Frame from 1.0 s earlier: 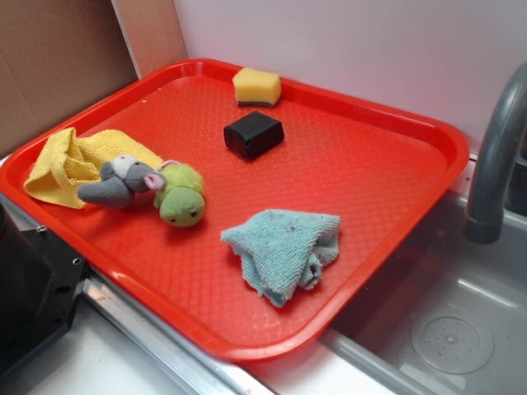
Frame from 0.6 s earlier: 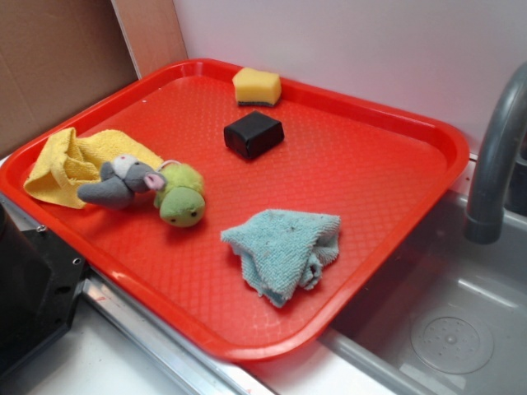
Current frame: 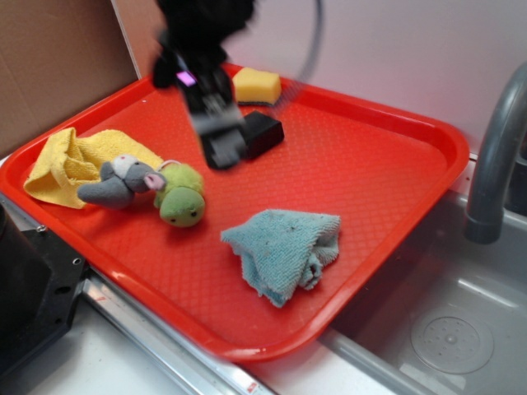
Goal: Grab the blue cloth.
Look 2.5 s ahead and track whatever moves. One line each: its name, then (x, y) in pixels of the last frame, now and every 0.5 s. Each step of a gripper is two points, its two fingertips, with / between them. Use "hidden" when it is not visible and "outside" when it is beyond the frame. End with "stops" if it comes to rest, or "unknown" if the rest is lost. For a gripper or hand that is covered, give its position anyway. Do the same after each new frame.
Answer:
blue cloth: (282, 251) (283, 252) (281, 246) (245, 193) (122, 33) (63, 1)
robot's right gripper: (210, 113)/(230, 156) (296, 200)/(289, 251) (308, 233)/(307, 271) (277, 192)/(278, 206) (135, 22)/(145, 26) outside

